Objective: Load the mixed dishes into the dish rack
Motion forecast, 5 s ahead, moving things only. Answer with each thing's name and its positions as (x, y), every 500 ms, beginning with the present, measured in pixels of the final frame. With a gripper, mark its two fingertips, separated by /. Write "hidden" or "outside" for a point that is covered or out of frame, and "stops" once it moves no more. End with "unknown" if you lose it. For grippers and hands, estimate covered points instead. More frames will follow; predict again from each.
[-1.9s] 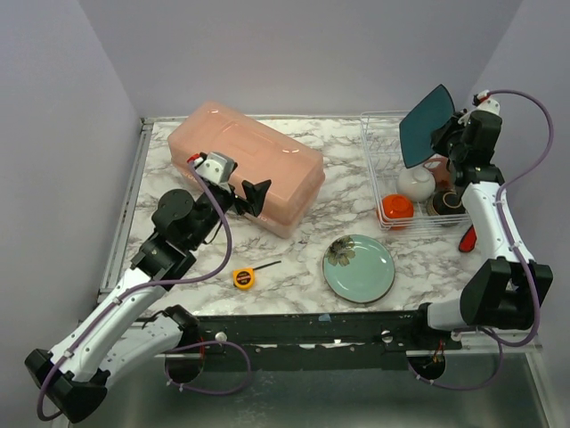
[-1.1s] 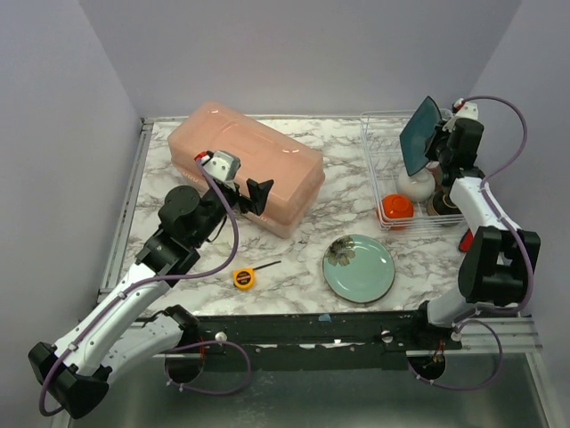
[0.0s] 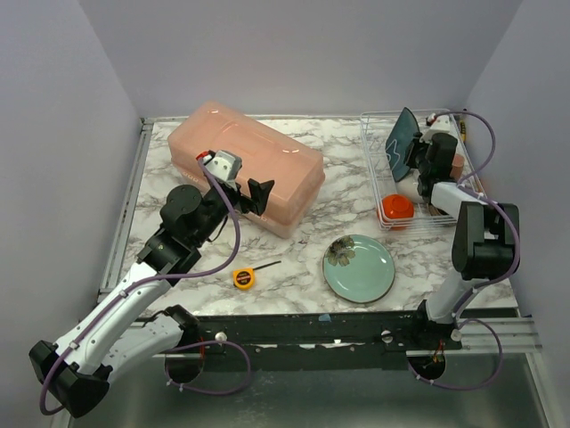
robot's left gripper: (243, 164)/(273, 180) (244, 165)/(274, 181) (244, 165)/(274, 181) (245, 166)/(275, 182) (252, 172)/(282, 186) (272, 228)/(290, 228) (309, 272)/(330, 271) (321, 272)/(335, 272) (315, 273)/(330, 271) stops
robot's right gripper: (407, 148)/(414, 149) (405, 141)/(432, 147) (396, 150)/(421, 161) (312, 227)/(332, 222) (347, 243)/(376, 252) (376, 241)/(400, 259) (377, 249)/(400, 268) (374, 252)/(394, 270) (378, 255)/(390, 266) (375, 251)/(380, 256) (377, 254)/(389, 264)

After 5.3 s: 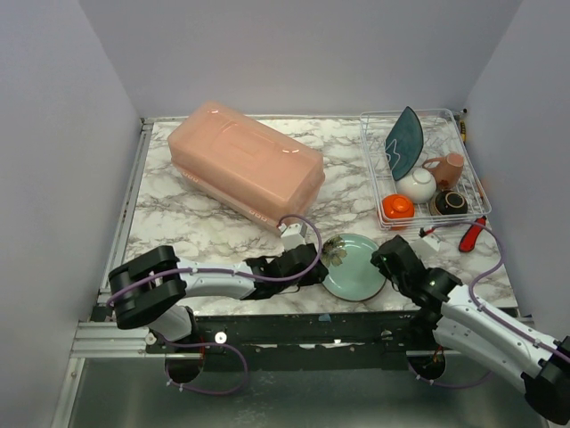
robot's left gripper: (317, 272)/(327, 270) (326, 267)/(336, 265) (316, 268)/(334, 265) (318, 272)/(336, 270) (319, 272)/(337, 269) (319, 271)/(337, 269) (320, 272)/(333, 270) (321, 272)/(321, 272) (316, 261)/(316, 261) (307, 267)/(309, 266) (306, 268)/(317, 264)
robot's right gripper: (375, 253)/(387, 263) (372, 254)/(383, 264) (378, 250)/(394, 264) (376, 249)/(388, 260) (375, 251)/(392, 265) (371, 252)/(384, 263) (363, 248)/(375, 260) (357, 245)/(368, 256) (354, 244)/(371, 257) (345, 242)/(360, 254) (341, 241)/(356, 253)

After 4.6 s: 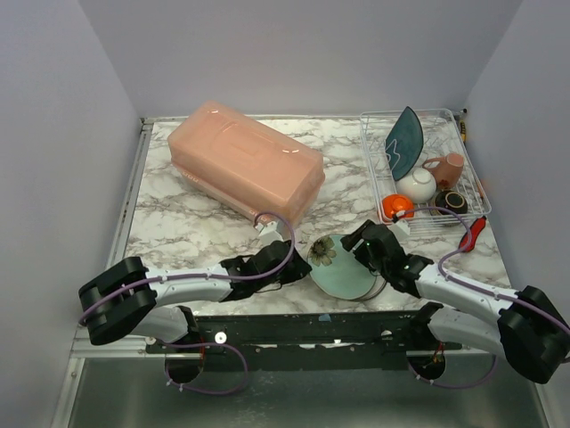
light green flower plate: (342, 267) (348, 269) (352, 270) (350, 272) (341, 273) (332, 272) (334, 273) (339, 278) (329, 276) (320, 258) (320, 238)
white plate with red characters: (354, 268) (354, 268) (354, 268) (353, 269) (352, 269) (351, 269) (350, 268) (350, 269) (353, 275) (357, 284) (357, 285)
robot's left gripper: (303, 269)/(310, 267) (312, 268)/(322, 265) (320, 274)/(328, 271) (323, 276)/(323, 276) (303, 264)/(303, 264) (297, 265)/(300, 264) (295, 275)/(308, 270) (314, 274)/(314, 274) (301, 268)/(301, 268) (290, 246)/(290, 246) (293, 220)/(293, 220)
robot's right gripper: (343, 241)/(358, 253) (340, 241)/(355, 253) (337, 240)/(352, 251) (335, 239)/(351, 251) (340, 248)/(360, 259) (331, 249)/(347, 258) (328, 247)/(342, 256) (327, 246)/(339, 255) (327, 250)/(350, 258) (326, 256)/(347, 261) (323, 260)/(324, 260)

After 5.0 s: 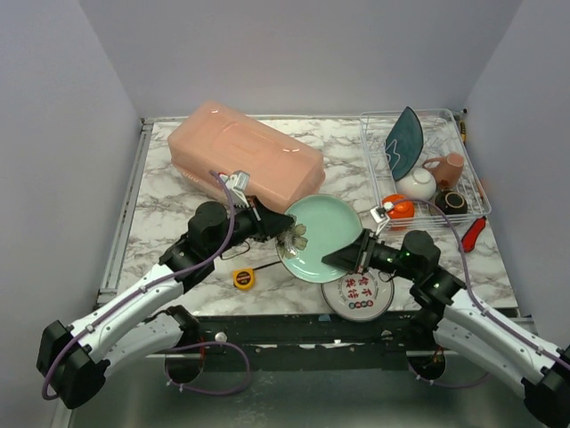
light green flower plate: (320, 238) (330, 228) (372, 194) (399, 146) hidden hidden hidden hidden (395, 144) stops
robot's left gripper: (293, 219)/(293, 219) (294, 200)/(310, 206) (224, 164)/(258, 175) (209, 173)/(244, 184) (211, 172)/(244, 182) (214, 172)/(247, 183) (218, 172)/(250, 183) (224, 174)/(256, 185) (227, 175)/(258, 187) (233, 177)/(265, 189) (271, 220)/(290, 222)
robot's right gripper: (323, 259)/(324, 259) (333, 247)/(334, 247) (376, 211)/(380, 212) (402, 168)/(407, 169) (409, 144)/(413, 144) (402, 148)/(406, 148) (390, 151)/(410, 151) (395, 150)/(425, 156) (374, 184)/(400, 190) (378, 204)/(404, 211) (383, 204)/(410, 210)

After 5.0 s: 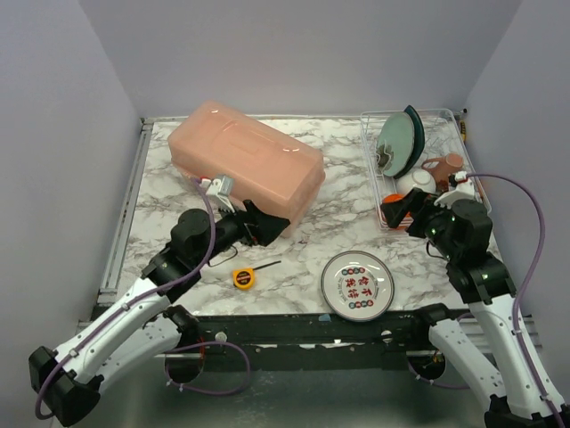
white plate with red characters: (357, 285) (357, 285) (357, 285) (359, 285) (361, 284) (355, 284) (331, 265) (308, 246) (311, 246) (317, 243) (327, 224)
robot's left gripper: (271, 218)/(290, 221) (300, 287)/(318, 282) (322, 289)/(335, 282) (331, 286)/(339, 282) (332, 286)/(334, 285) (326, 283)/(326, 283) (301, 268)/(301, 268) (273, 251)/(273, 251) (281, 252)/(281, 252) (286, 247)/(295, 244) (253, 202)/(280, 208)
robot's right gripper: (383, 204)/(410, 210) (384, 204)/(410, 210) (383, 205)/(409, 210) (383, 205)/(409, 210) (382, 204)/(408, 210) (380, 205)/(406, 211) (354, 220)/(375, 219) (341, 242)/(351, 240) (332, 256)/(335, 258) (333, 257)/(333, 257) (341, 241)/(341, 241)

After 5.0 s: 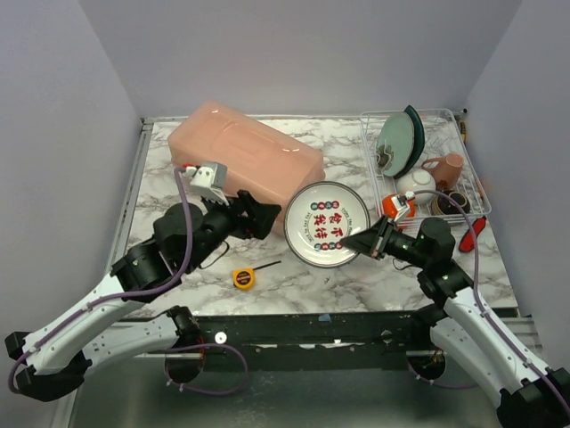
white plate with red characters: (327, 224) (339, 213) (377, 166) (388, 145) hidden hidden hidden hidden hidden hidden (383, 144)
robot's left gripper: (252, 200)/(279, 206) (221, 168)/(256, 180) (216, 171)/(250, 182) (220, 170)/(253, 182) (220, 169)/(252, 180) (218, 169)/(251, 179) (219, 168)/(251, 179) (221, 169)/(253, 180) (222, 170)/(253, 180) (223, 170)/(255, 181) (225, 172)/(257, 184)
robot's right gripper: (341, 241)/(341, 241) (354, 230)/(355, 230) (391, 184)/(392, 185) (403, 160)/(404, 160) (405, 147)/(406, 147) (391, 157)/(393, 157) (381, 163)/(407, 164) (383, 152)/(413, 155) (373, 135)/(404, 138) (399, 136)/(430, 141) (399, 135)/(435, 141)

